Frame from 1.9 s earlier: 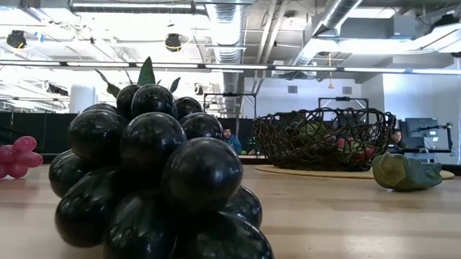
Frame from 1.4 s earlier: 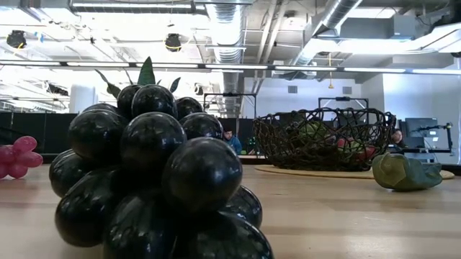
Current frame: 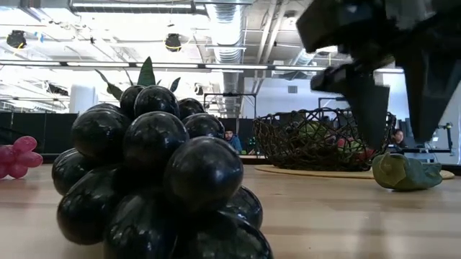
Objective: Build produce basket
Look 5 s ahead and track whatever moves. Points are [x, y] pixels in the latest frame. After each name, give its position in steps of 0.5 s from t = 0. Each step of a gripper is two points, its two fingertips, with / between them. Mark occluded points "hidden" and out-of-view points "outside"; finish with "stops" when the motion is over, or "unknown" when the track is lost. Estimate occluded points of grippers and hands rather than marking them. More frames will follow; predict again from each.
dark green pepper: [406, 172] [408, 172] [415, 172] [406, 148] [369, 93] [333, 37] [319, 74] [311, 134] [320, 140] stops
robot's right gripper: [425, 135]/[376, 142] [419, 166]/[371, 166] [380, 164]/[370, 164] [368, 159]/[367, 159] [292, 14]/[292, 14] [306, 10]/[306, 10] [294, 63]/[294, 63] [295, 119]/[295, 119] [303, 127]/[306, 128] [304, 76]/[313, 85] outside/[342, 22]

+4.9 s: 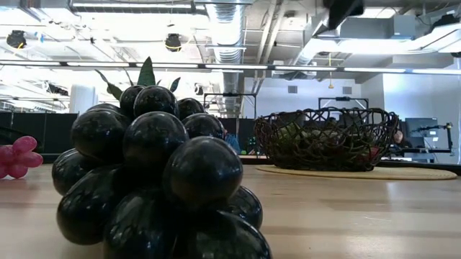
robot's right gripper: [327, 7]/[333, 29] outside outside outside outside outside outside outside outside outside outside

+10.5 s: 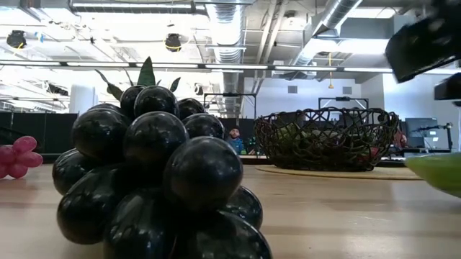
light green gourd: [458, 175] [376, 95] [296, 7] [316, 21] [336, 34] [349, 55] [342, 97] [348, 110] [354, 124] [336, 127] [318, 129]
robot's right gripper: outside [339, 89]/[342, 89] [292, 12]/[298, 12] outside/[346, 0] outside [333, 56]/[340, 64] [328, 97]/[338, 104] [335, 126]/[345, 132] [337, 122]/[352, 130] [328, 74]/[349, 89] outside/[372, 33]

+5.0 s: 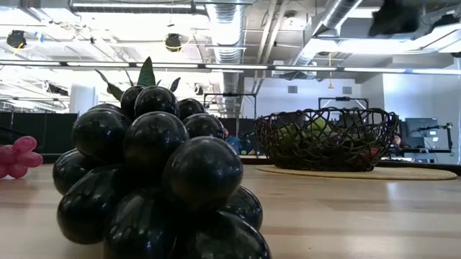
robot's right gripper: outside/[372, 33] outside outside outside outside outside outside outside outside [352, 56]/[352, 58] outside

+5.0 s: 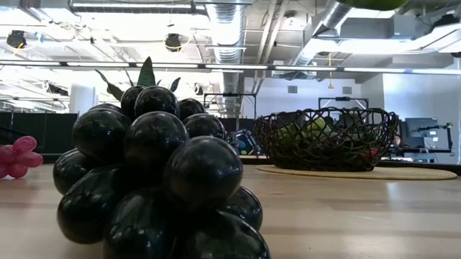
green cucumber: [372, 1] [366, 17] [358, 63] [351, 108] [355, 115] [358, 122] [359, 130] stops
robot's left gripper: outside outside outside outside outside outside outside outside [197, 26]/[201, 19] [179, 87]/[187, 82] [204, 74]/[213, 67]
robot's right gripper: outside [333, 17]/[335, 18] [309, 81]/[311, 82] [314, 113]/[316, 114] [330, 122]/[332, 123] [324, 121]/[334, 124] [325, 98]/[337, 103] outside outside outside outside

